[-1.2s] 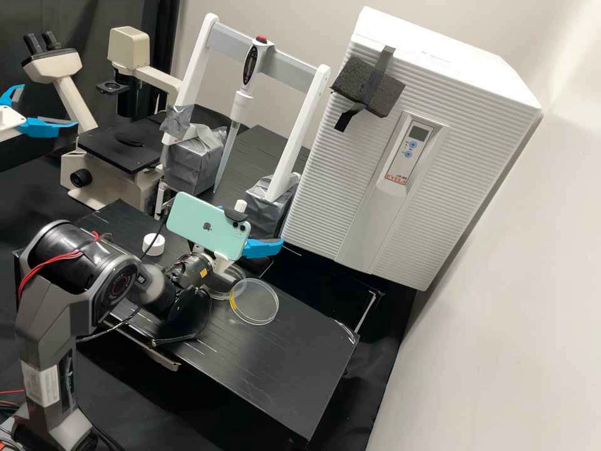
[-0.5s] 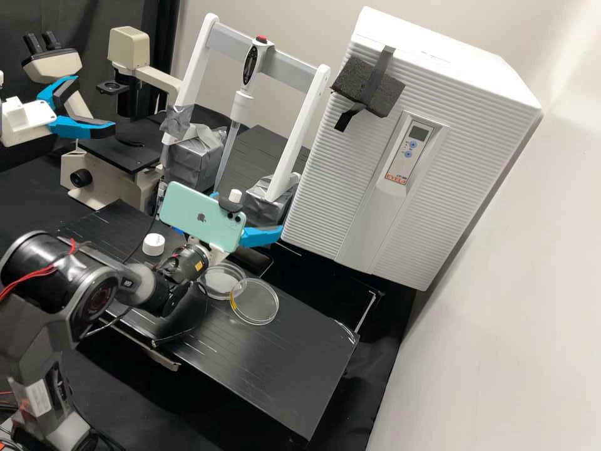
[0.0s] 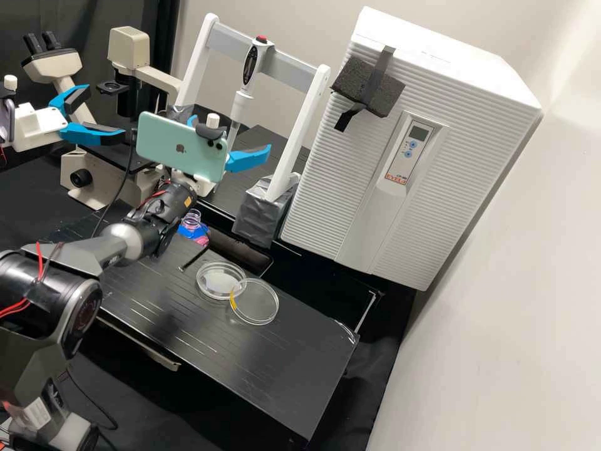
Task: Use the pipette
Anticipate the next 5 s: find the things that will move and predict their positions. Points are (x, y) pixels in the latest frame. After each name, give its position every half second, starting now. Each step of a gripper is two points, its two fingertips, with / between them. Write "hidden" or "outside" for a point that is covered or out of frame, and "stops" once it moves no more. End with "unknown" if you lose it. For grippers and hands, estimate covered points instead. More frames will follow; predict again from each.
white pipette with red button: (239, 111) (239, 111) (239, 111) (239, 111) (239, 111) (239, 111) (239, 110) (241, 105) (244, 94) (218, 114) (219, 129)
robot's left gripper: (109, 134)/(77, 91) (107, 131)/(72, 89) (109, 136)/(74, 95) (109, 136)/(74, 95) (109, 137)/(74, 96) (101, 125)/(65, 94) (100, 107)/(65, 76) (100, 105)/(65, 75) (104, 112)/(76, 83) (109, 151)/(89, 119) (97, 200)/(83, 163)
robot's right gripper: (266, 149)/(201, 122) (258, 107)/(240, 100) (262, 109)/(244, 102) (261, 109)/(244, 101) (261, 107)/(244, 100) (258, 106)/(241, 99) (258, 105)/(241, 98) (256, 100)/(239, 93) (264, 87)/(246, 76) (231, 111)/(213, 101) (237, 121)/(219, 110)

